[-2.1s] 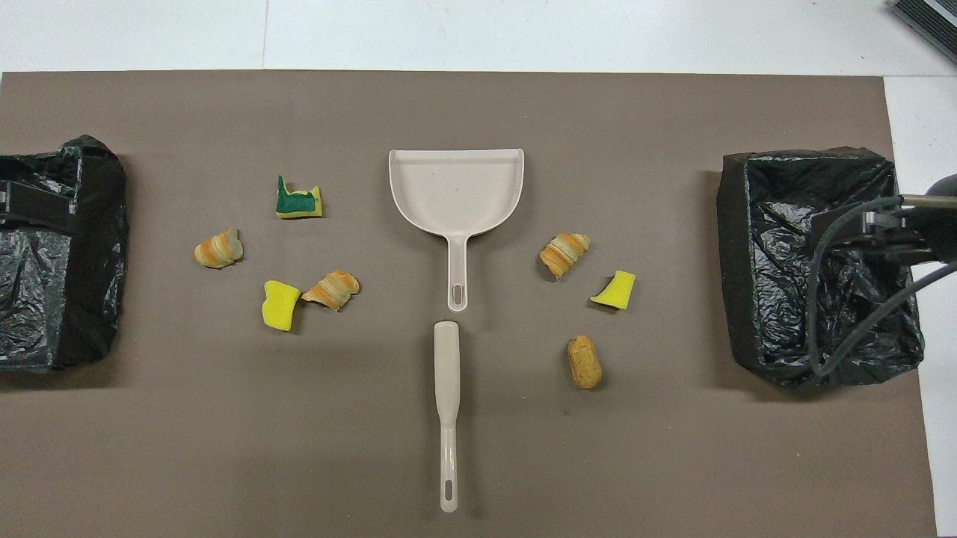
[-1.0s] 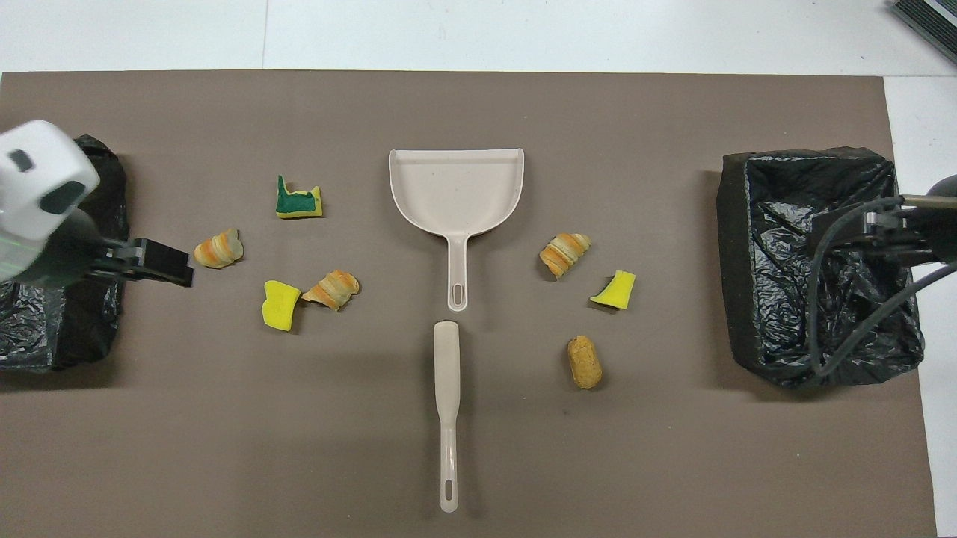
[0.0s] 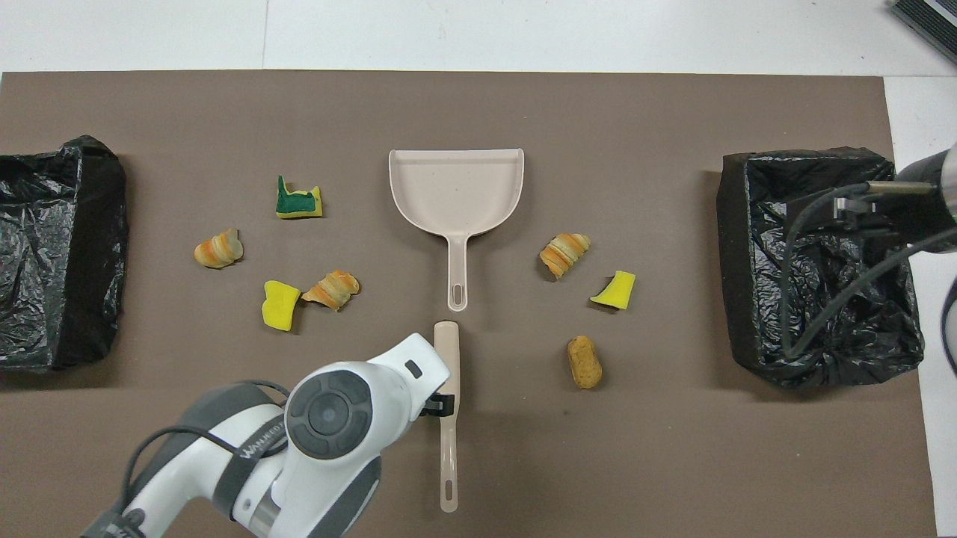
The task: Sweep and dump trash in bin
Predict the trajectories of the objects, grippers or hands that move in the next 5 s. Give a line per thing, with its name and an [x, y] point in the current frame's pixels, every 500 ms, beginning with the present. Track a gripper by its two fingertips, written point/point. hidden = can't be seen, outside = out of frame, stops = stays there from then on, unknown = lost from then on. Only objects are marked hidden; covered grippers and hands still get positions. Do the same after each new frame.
beige dustpan: [456, 202] [456, 202] [456, 202] [456, 202] [456, 202] [456, 201] [450, 196] [444, 191] [434, 188] [431, 228] [459, 251]
beige hand brush: [447, 407] [447, 407] [438, 407] [388, 392] [294, 332] [196, 276] [192, 273] [191, 271] [258, 269] [249, 224] [246, 211]
green and yellow sponge piece: [298, 200] [298, 200] [298, 200] [298, 200] [298, 200] [298, 200] [298, 200] [298, 200] [313, 191] [314, 176] [316, 195]
striped croissant piece: [218, 248] [218, 248] [218, 248] [218, 248] [218, 248] [218, 248] [221, 249] [226, 250] [300, 268] [313, 269] [313, 269]
robot's left gripper: [431, 395]/[373, 391] [473, 436]/[417, 431] [452, 435]/[437, 434] [400, 425]/[384, 426] [301, 356]/[285, 359] [203, 307]/[186, 309] [165, 302]/[149, 302] [190, 299]/[175, 298] [264, 309]/[249, 304] [234, 257]/[219, 253] [233, 230]/[220, 222]
robot's right gripper: [876, 238]/[790, 231] [797, 207]/[718, 204] [673, 198]/[600, 198] [582, 193]/[516, 195] [487, 223]/[428, 225] [483, 260]/[428, 263] [474, 270]/[446, 272] [466, 264]/[447, 267] [494, 251]/[478, 263] [516, 250]/[508, 268] [546, 247]/[544, 266]

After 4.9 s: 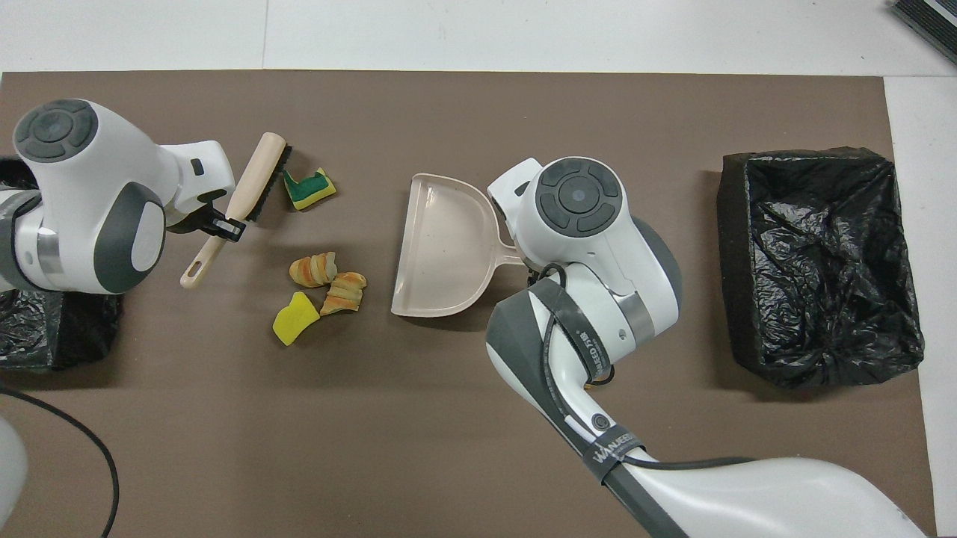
beige dustpan: [456, 250] [466, 254] [476, 259] stops
beige hand brush: [241, 202] [260, 236] [265, 259] [259, 293] [277, 319] [343, 315] [408, 306] [406, 287] [340, 271] [391, 296] [406, 297]
green and yellow sponge piece: [308, 188] [337, 213] [348, 231] [316, 234] [296, 228] [342, 224] [389, 232] [387, 245] [391, 245] [414, 245] [455, 235]
yellow sponge piece: [295, 317] [295, 317] [295, 317] [295, 317] [314, 317] [372, 318] [424, 317] [426, 311] [426, 311] [428, 311] [447, 312]
striped croissant piece: [313, 269] [313, 269] [313, 269] [313, 269] [324, 270] [378, 272] [448, 272] [473, 266] stops
striped croissant piece: [344, 293] [344, 293] [344, 293] [344, 293] [356, 293] [406, 298] [466, 305] [476, 305] [476, 305] [476, 306] [489, 293]
robot's left gripper: [230, 231]/[216, 225] [231, 253]/[220, 243] [254, 280]/[243, 269] [253, 326]/[236, 322] [273, 348]/[257, 349] [351, 335]/[337, 336] [436, 339]/[421, 339] [420, 314]/[405, 316] [337, 296]/[322, 300] [401, 318]/[387, 321] [420, 322]/[405, 325]
robot's right gripper: [540, 248]/[537, 267] [553, 244]/[553, 263] stops

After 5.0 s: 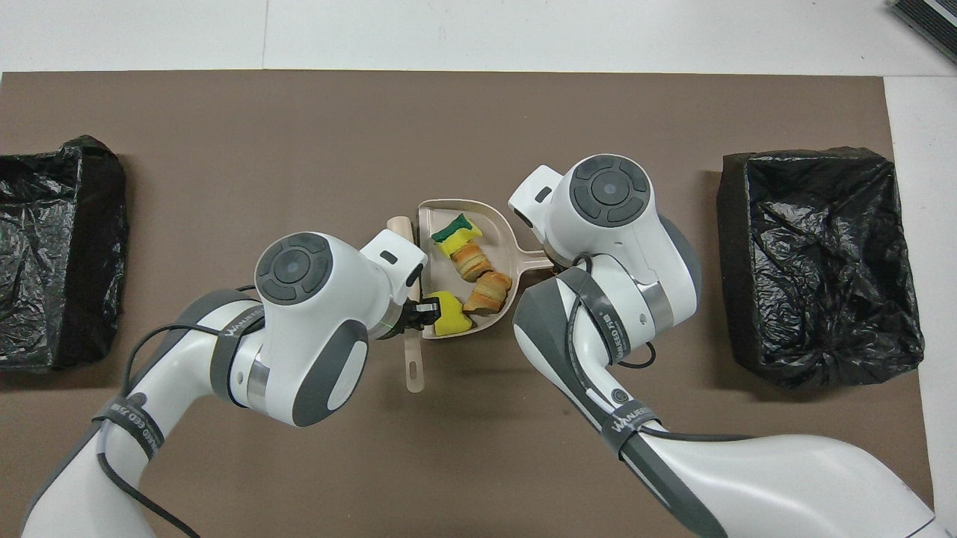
beige dustpan: [474, 266] [484, 260] [615, 228] [743, 214] [854, 258] [899, 272] [921, 270] [872, 236] [776, 180] [669, 137] [554, 116]
beige hand brush: [407, 297] [352, 267] [374, 340] [394, 400] [403, 410] stops
green and yellow sponge piece: [456, 235] [466, 229] [592, 192] [716, 175] [829, 220] [846, 234] [808, 216] [792, 209] [792, 209] hidden [792, 209]
yellow sponge piece: [447, 312] [460, 308] [578, 279] [697, 266] [815, 305] [834, 315] [793, 315] [778, 315] stops
striped croissant piece: [471, 260] [481, 253] [604, 223] [726, 211] [841, 254] [856, 268] [793, 273] [769, 275] stops
striped croissant piece: [489, 293] [501, 286] [622, 260] [745, 250] [866, 290] [883, 304] [826, 305] hidden hidden hidden [804, 305]
robot's left gripper: [418, 321]/[404, 324] [366, 292]/[351, 297] [390, 363]/[374, 366] [407, 431]/[391, 433] [417, 404]/[372, 411] [329, 292]/[268, 299] [219, 254]/[149, 255] [173, 249]/[96, 246] stops
robot's right gripper: [557, 248]/[559, 266] [570, 239]/[572, 257] [680, 211]/[682, 231] [870, 207]/[870, 230] outside outside outside outside [937, 206]/[923, 230] [733, 185]/[710, 197] [574, 176]/[552, 178]

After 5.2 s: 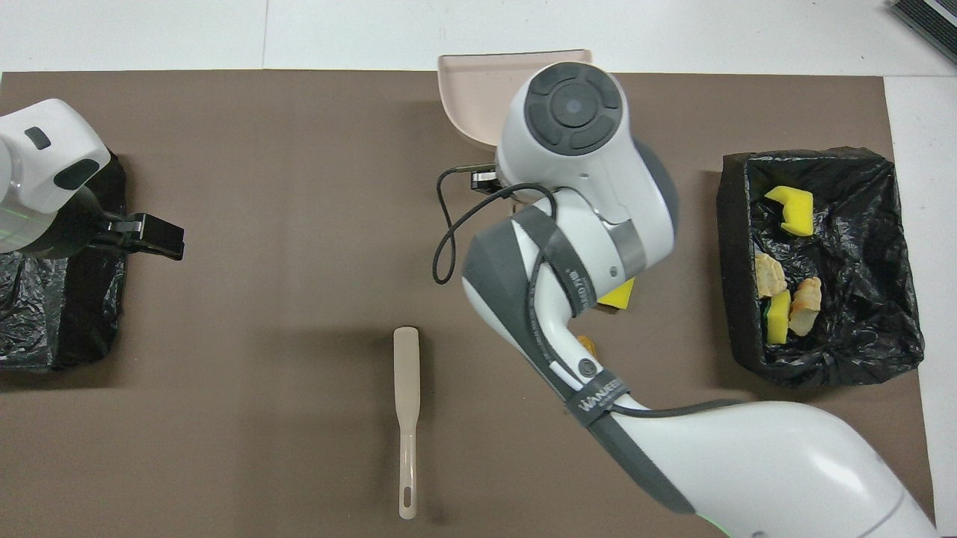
beige dustpan: [517, 109] [417, 147] [399, 182] [408, 193] [413, 193] [413, 193] [413, 193] [413, 193] [414, 192] [401, 177] [348, 133]
robot's left gripper: [174, 249]/[97, 247] [174, 249]/[97, 247] [174, 249]/[97, 247] [174, 249]/[97, 247] [174, 250]/[97, 248] [191, 228]/[116, 223] [319, 212]/[256, 206] [417, 239]/[361, 236] [426, 268]/[386, 264] [410, 261]/[391, 259] [346, 210]/[326, 207]
robot's right gripper: [532, 187]/[511, 188] [429, 222]/[409, 221] [396, 262]/[376, 261] [423, 258]/[396, 257] [488, 206]/[427, 196] [716, 144]/[642, 124] [869, 211]/[776, 197] [885, 280]/[794, 268] [883, 277]/[792, 271] [885, 277]/[795, 271] [868, 283]/[779, 278]

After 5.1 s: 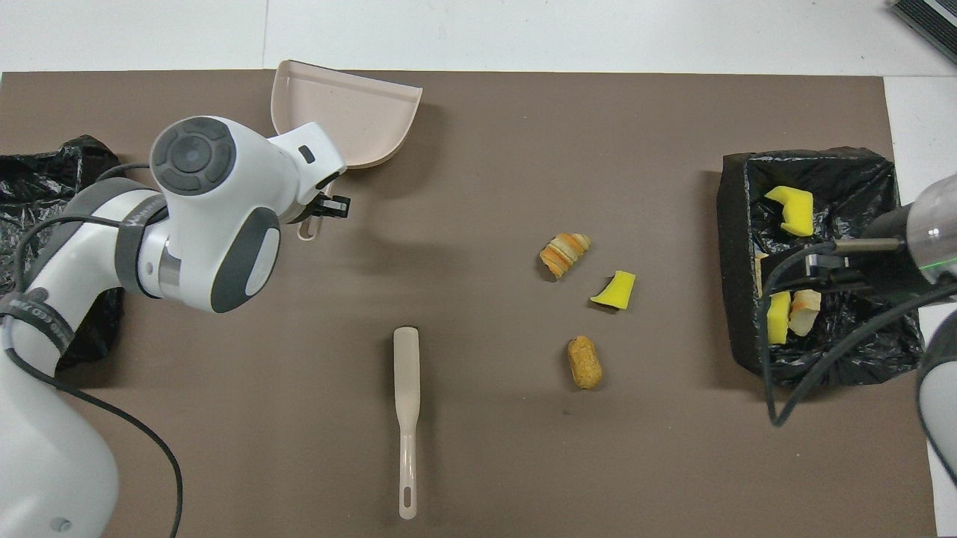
beige dustpan: [339, 126] [285, 133] [257, 174] [240, 216] [251, 235] [265, 237] [267, 238] [277, 230] [314, 221] [381, 230] [409, 253]
beige hand brush: [407, 414] [407, 414] [407, 414] [407, 414] [407, 414] [407, 414] [409, 414] [421, 406] [483, 371] [609, 381] [619, 418]
robot's left gripper: [328, 206]/[309, 203] [246, 207]/[227, 199] [169, 232]/[158, 217] [136, 250]/[132, 232] [153, 246]/[153, 228] [162, 248]/[162, 229] [163, 249]/[163, 231] [171, 249]/[169, 231] [215, 246]/[211, 228] [287, 255]/[284, 237] [315, 278]/[312, 259]
robot's right gripper: [857, 286]/[769, 283] [669, 361]/[585, 361] [492, 423]/[419, 419] [425, 441]/[364, 437] [444, 450]/[390, 447] [437, 450]/[399, 448] [425, 448]/[398, 447] [420, 445]/[404, 444] [482, 403]/[465, 399] [603, 420]/[587, 412] [608, 456]/[594, 446]

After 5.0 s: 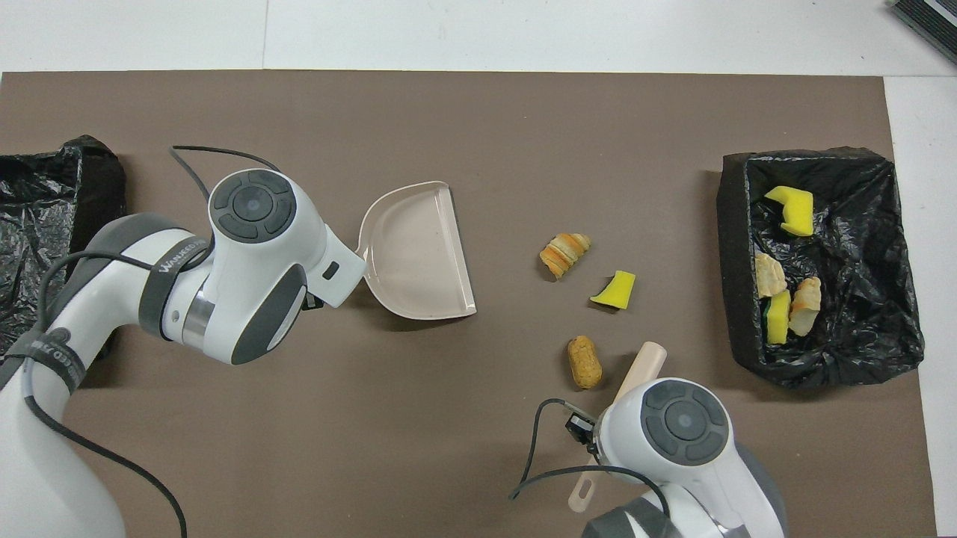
beige dustpan: [410, 254] [415, 269] [422, 278] [434, 271] [442, 274] [447, 276] [449, 273] [430, 257] [390, 233] [296, 209] [232, 206]
beige hand brush: [619, 418] [572, 357] [549, 303] [600, 277] [643, 275] [553, 307] [496, 333] [508, 337] [534, 343] [473, 393] [420, 415]
striped croissant piece: [564, 254] [558, 244] [552, 236] [551, 235] [552, 235] [493, 232] [464, 235] [447, 226] [408, 203] [321, 178] [260, 175]
small yellow sponge wedge: [615, 290] [609, 272] [605, 259] [609, 260] [599, 261] [495, 267] [440, 258] [419, 237] [379, 210] [287, 183] [223, 179]
brown bread nugget: [583, 362] [545, 318] [515, 285] [513, 285] [516, 286] [467, 295] [439, 297] [418, 281] [376, 257] [282, 234] [218, 232]
robot's left gripper: [315, 279]/[312, 260] [317, 304]/[315, 285] [334, 305]/[331, 286] [342, 303]/[336, 284] [351, 312]/[346, 294] [357, 316]/[351, 298] [361, 311]/[355, 293] [345, 286]/[340, 267] [294, 261]/[290, 242] [189, 226]/[186, 205] [44, 240]/[45, 219]
robot's right gripper: [607, 456]/[593, 446] [558, 396]/[546, 387] [521, 342]/[508, 333] [611, 309]/[595, 307] [664, 308]/[648, 308] [571, 338]/[556, 339] [501, 384]/[485, 387] [511, 377]/[494, 379] [551, 379]/[533, 379] [484, 435]/[466, 433] [409, 465]/[393, 464]

